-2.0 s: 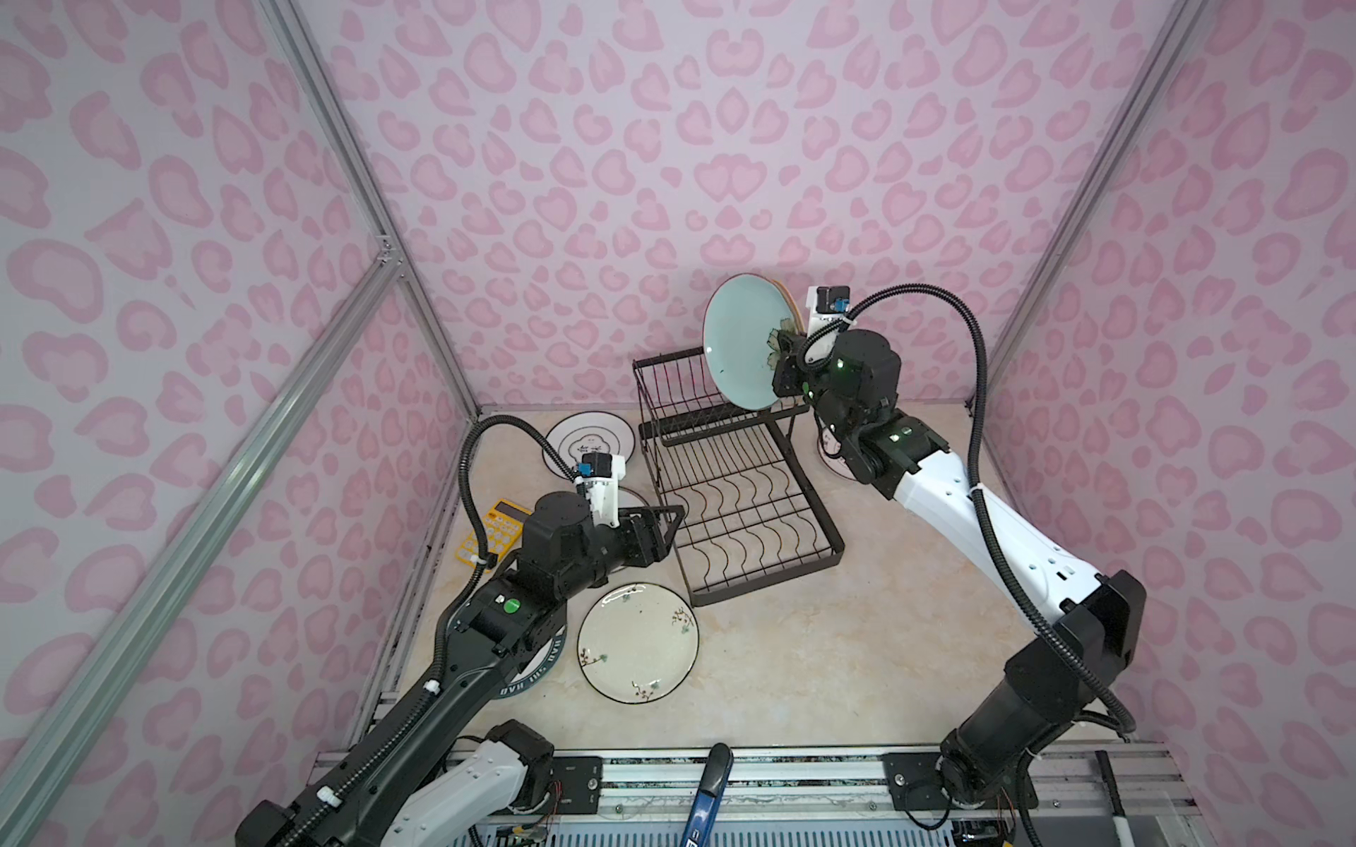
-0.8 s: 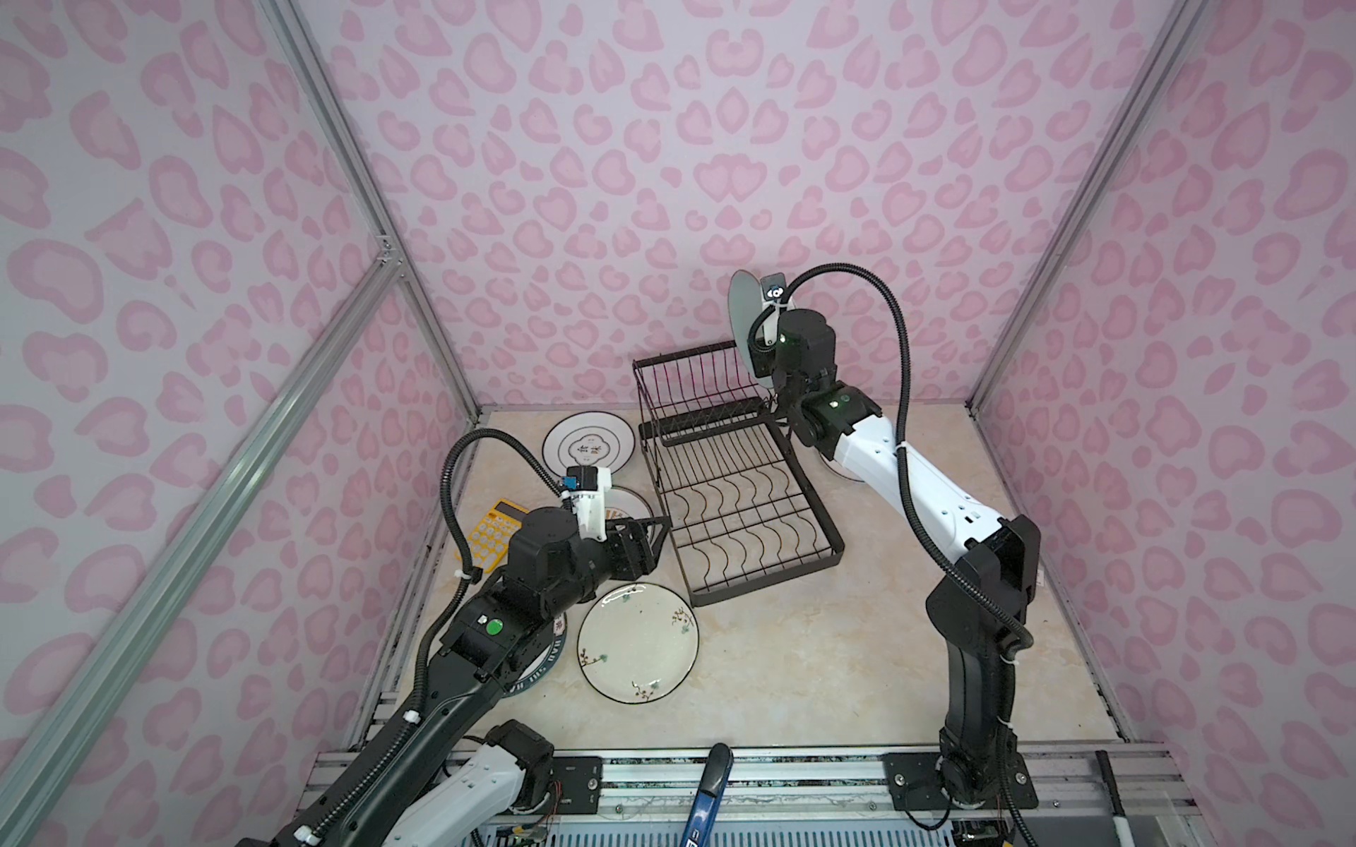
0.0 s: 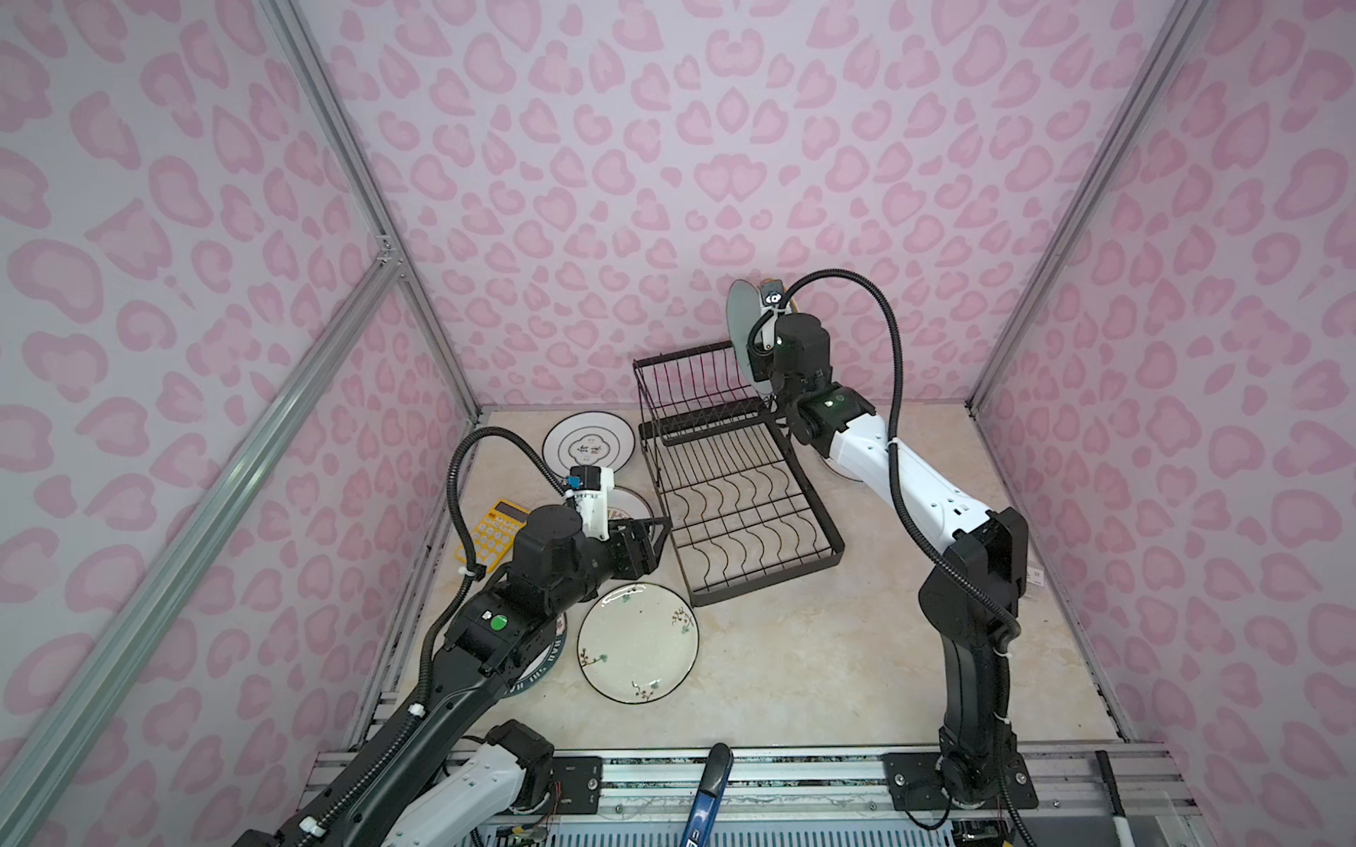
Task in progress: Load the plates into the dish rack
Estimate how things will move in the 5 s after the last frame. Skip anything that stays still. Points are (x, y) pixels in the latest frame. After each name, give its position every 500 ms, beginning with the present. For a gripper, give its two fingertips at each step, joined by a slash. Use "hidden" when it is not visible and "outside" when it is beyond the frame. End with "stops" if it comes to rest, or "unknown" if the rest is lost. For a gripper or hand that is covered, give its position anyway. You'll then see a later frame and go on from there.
robot's left gripper: (635, 521)/(669, 521) (634, 521)/(669, 520) (634, 520)/(668, 520) (634, 521)/(669, 520) (631, 520)/(669, 519) (623, 522)/(665, 518) (617, 520)/(661, 516) (612, 535)/(655, 528) (584, 602)/(626, 586) (570, 664)/(609, 640) (587, 688)/(616, 664)
robot's right gripper: (773, 323)/(777, 322) (775, 336)/(779, 335) (779, 342)/(783, 341) (770, 335)/(800, 330) (795, 310)/(832, 307) (813, 314)/(854, 312) (838, 408)/(877, 408) (834, 465)/(869, 466) (816, 467)/(850, 466) (805, 468)/(837, 467) (805, 468)/(836, 466)

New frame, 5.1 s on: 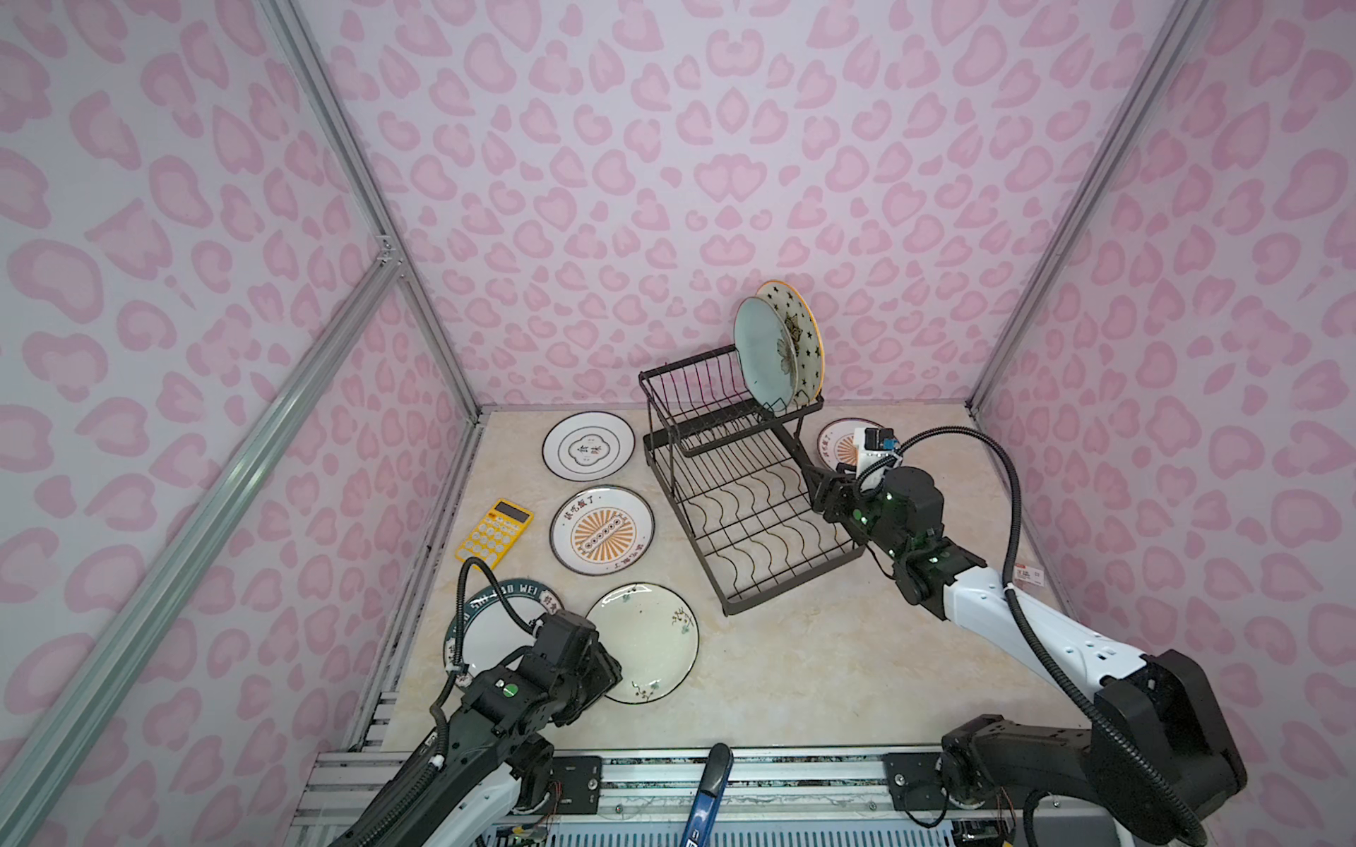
cream floral plate: (638, 642) (640, 639) (642, 639) (642, 637) (651, 636) (651, 637) (644, 633) (639, 624) (633, 612) (630, 602) (631, 592)
robot's left gripper: (590, 690)/(618, 666) (597, 681)/(618, 662) (598, 679)/(616, 662) (598, 679)/(612, 665) (600, 676)/(607, 669) (599, 669)/(602, 666) (591, 656)/(594, 653) (585, 639)/(588, 636) (582, 625)/(584, 622) (582, 610)/(585, 608) (583, 585)/(585, 583)
robot's right gripper: (805, 468)/(836, 466) (805, 467)/(837, 466) (807, 466)/(839, 465) (808, 466)/(839, 465) (808, 467)/(840, 466) (808, 467)/(840, 466) (803, 469)/(835, 467) (798, 470)/(828, 468) (768, 489)/(795, 485) (728, 525)/(751, 521) (710, 541)/(731, 539)

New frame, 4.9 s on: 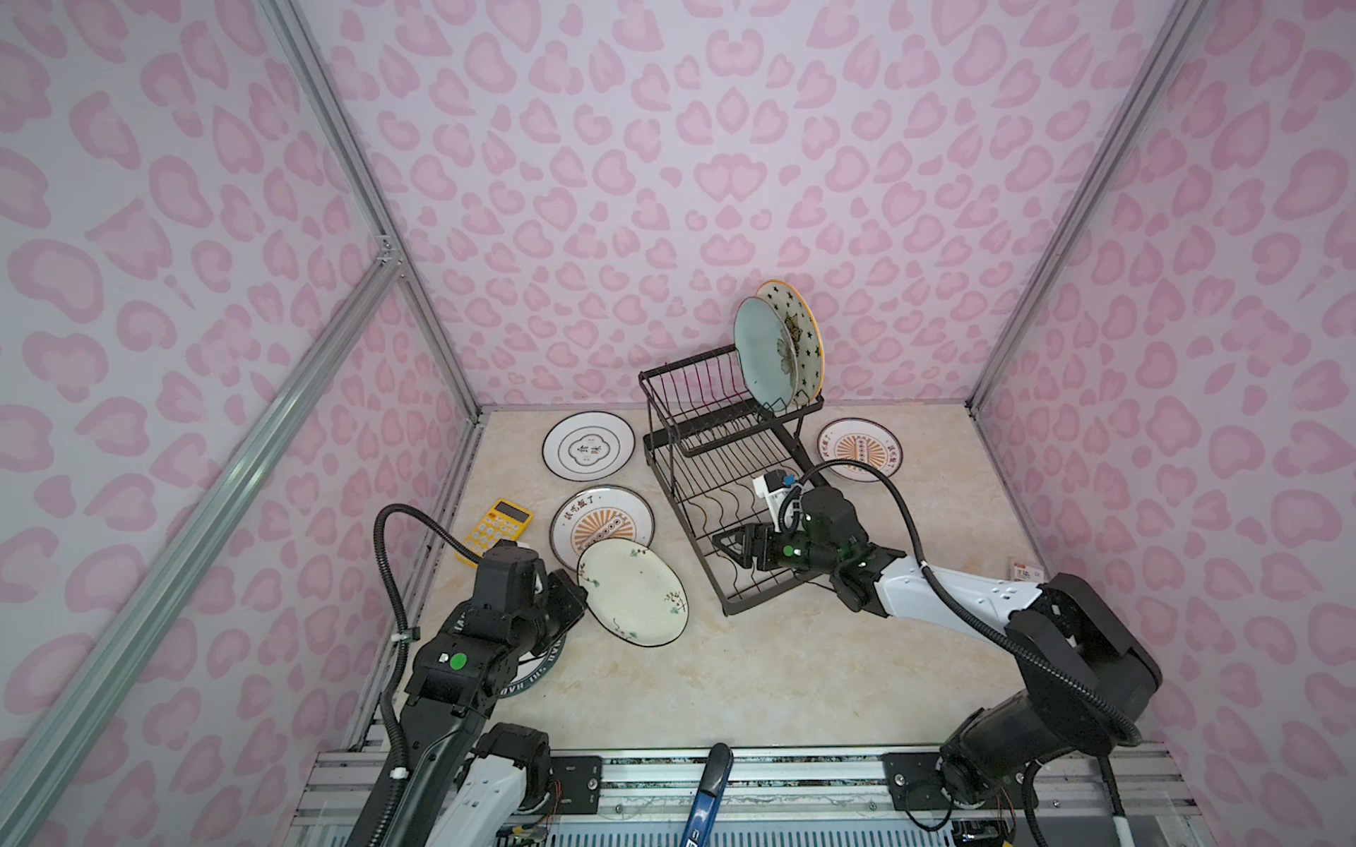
cream floral plate: (631, 593) (629, 591) (638, 618) (641, 626) stops
robot's left gripper: (582, 592)/(584, 590) (582, 560)/(583, 559) (585, 574)/(585, 573) (577, 619)/(578, 618) (584, 652)/(585, 651) (586, 649)/(587, 648) (580, 645)/(589, 638) (571, 649)/(590, 634) (576, 653)/(595, 638) stops
robot's right gripper: (714, 539)/(735, 537) (703, 546)/(723, 545) (683, 553)/(702, 551) (665, 584)/(686, 579) (662, 622)/(680, 616) (664, 628)/(683, 623) (677, 619)/(698, 612) (696, 628)/(721, 622) (697, 640)/(722, 633) (688, 640)/(711, 634) (688, 636)/(699, 633)

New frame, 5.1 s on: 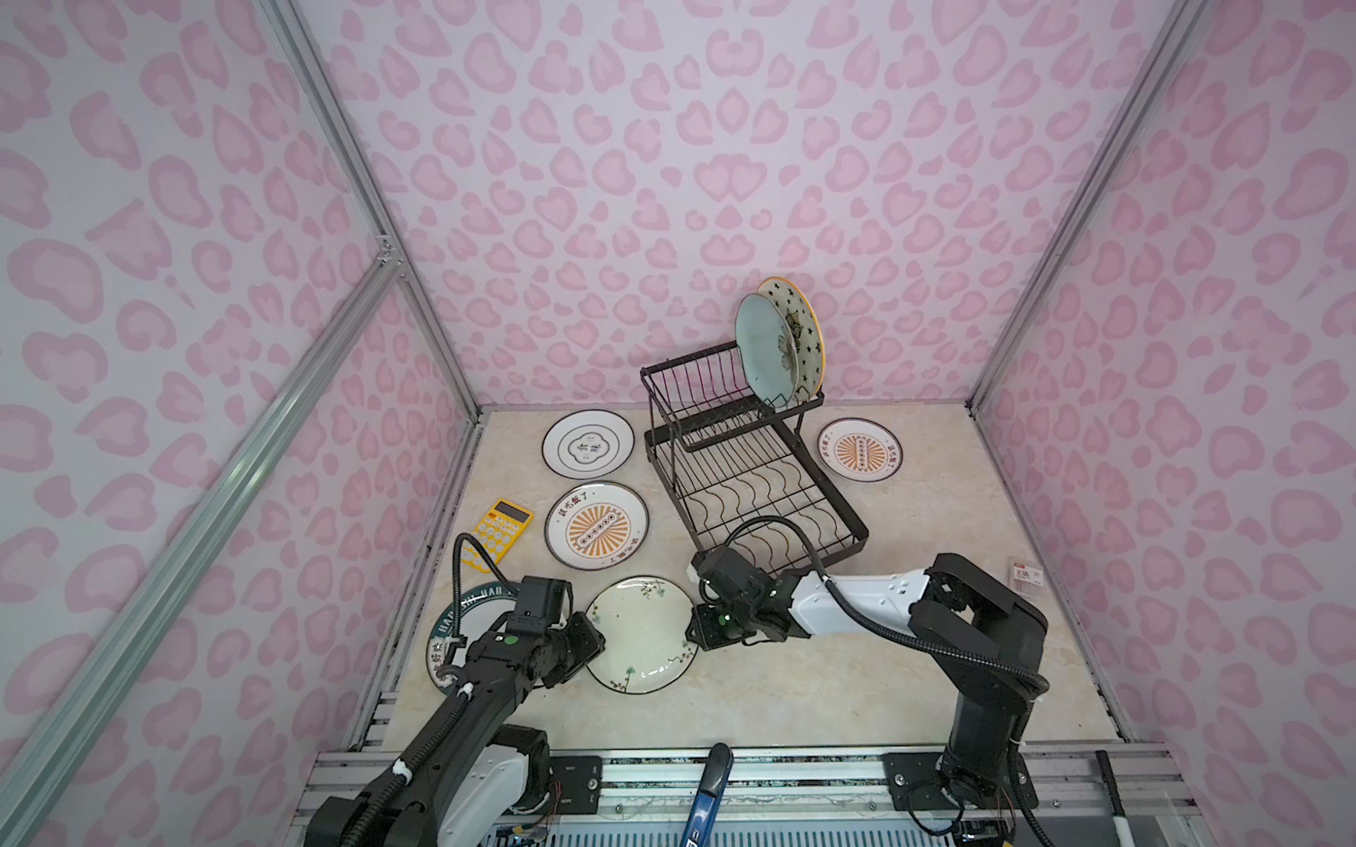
cream floral plate: (640, 633) (634, 631) (636, 633) (639, 631) (636, 631) (636, 629) (640, 635) (647, 642) (658, 648) (664, 639) (668, 625)

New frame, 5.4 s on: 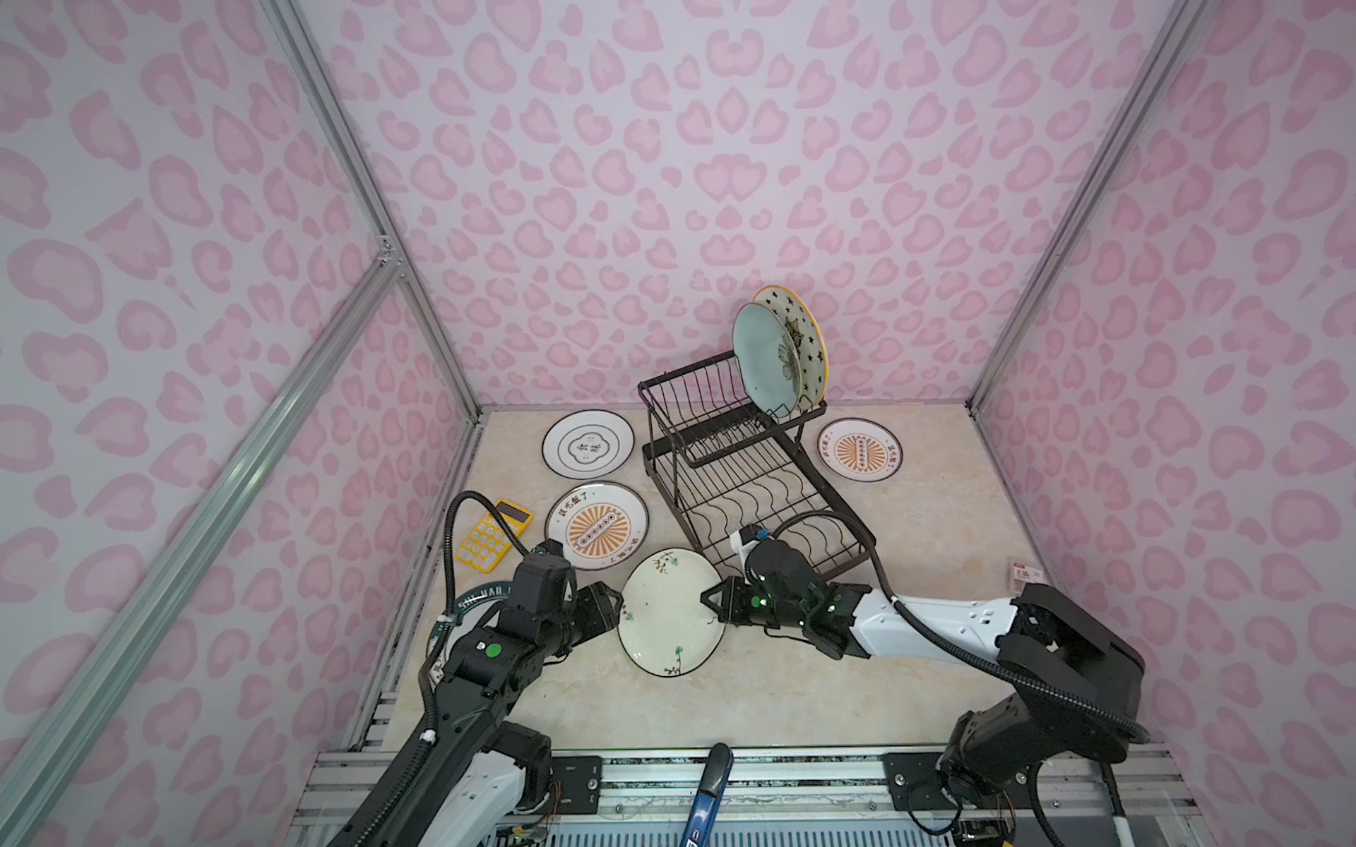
cream floral plate: (672, 612) (684, 551) (692, 491) (682, 463) (672, 462) (670, 458) (668, 456) (664, 457) (661, 459) (684, 401) (713, 355)
robot's left gripper: (594, 610)/(621, 597) (600, 551)/(634, 542) (599, 482)/(630, 478) (615, 482)/(643, 480) (628, 476)/(646, 474) (635, 473)/(639, 472) (632, 466)/(637, 465) (624, 457)/(630, 456) (621, 464)/(638, 464) (612, 480)/(637, 482) (610, 488)/(635, 489)
robot's right gripper: (703, 597)/(706, 598) (717, 549)/(719, 549) (734, 472)/(736, 472) (719, 449)/(720, 449) (714, 449)/(715, 449) (709, 442)/(710, 443) (701, 443)/(704, 444) (693, 445)/(694, 445) (698, 448)/(699, 448) (721, 407)/(723, 407) (742, 343)/(746, 342)

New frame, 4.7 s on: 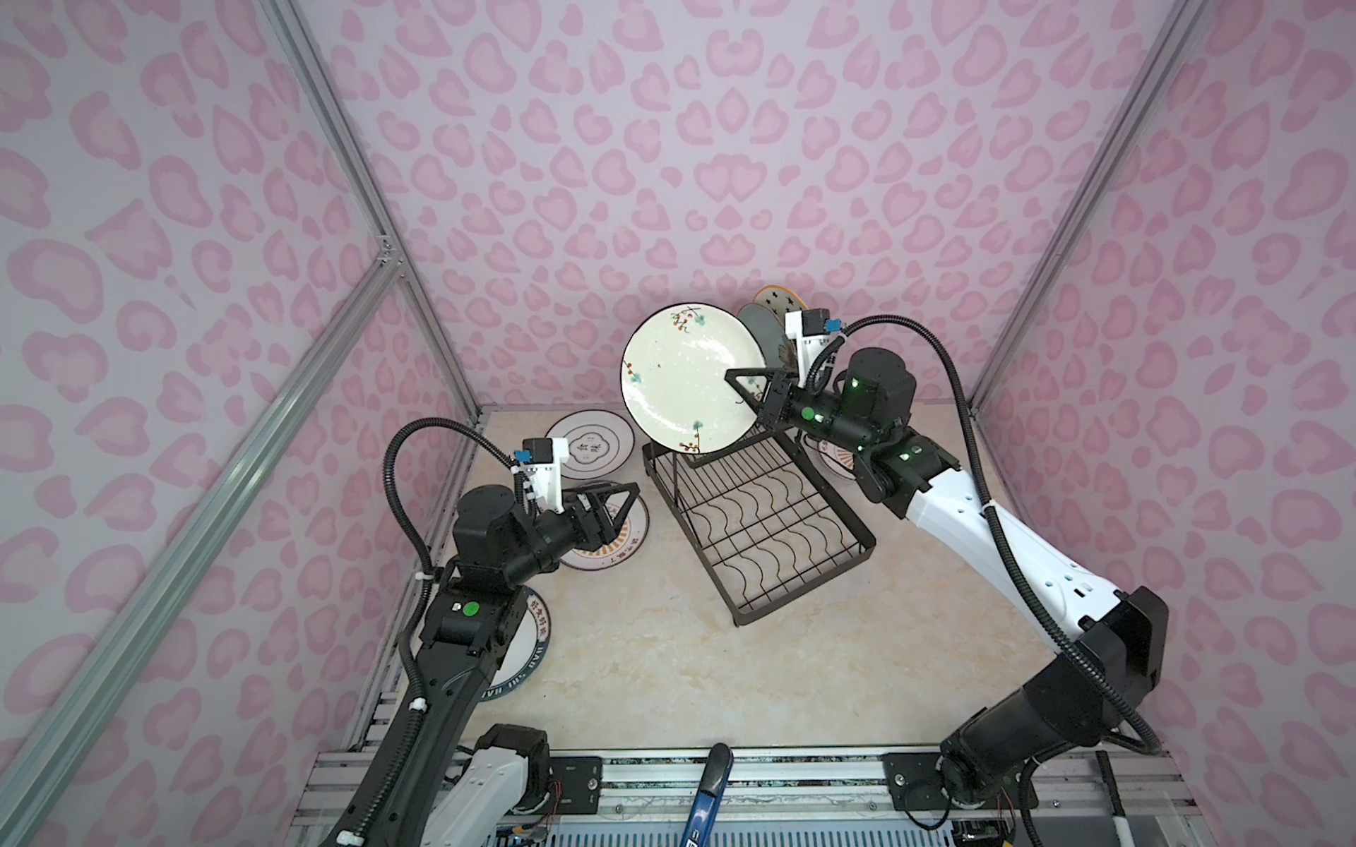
cream floral plate: (693, 377) (727, 341) (743, 343) (755, 347) (749, 353) (743, 357) stops
robot's left gripper: (611, 487)/(637, 487) (609, 490)/(634, 492) (608, 489)/(634, 490) (609, 487)/(635, 488) (608, 488)/(635, 489) (607, 488)/(634, 489) (607, 488)/(634, 489) (606, 488)/(633, 489) (604, 486)/(633, 486) (588, 486)/(626, 481) (566, 547)/(603, 524)
robot's right gripper: (729, 372)/(732, 372) (756, 335)/(761, 335) (773, 333)/(778, 331) (776, 333)/(781, 332) (770, 341)/(775, 339) (763, 346)/(768, 345) (758, 351)/(763, 350) (755, 347)/(770, 343) (756, 333)/(783, 326) (776, 330)/(820, 320) (774, 422)/(817, 408)

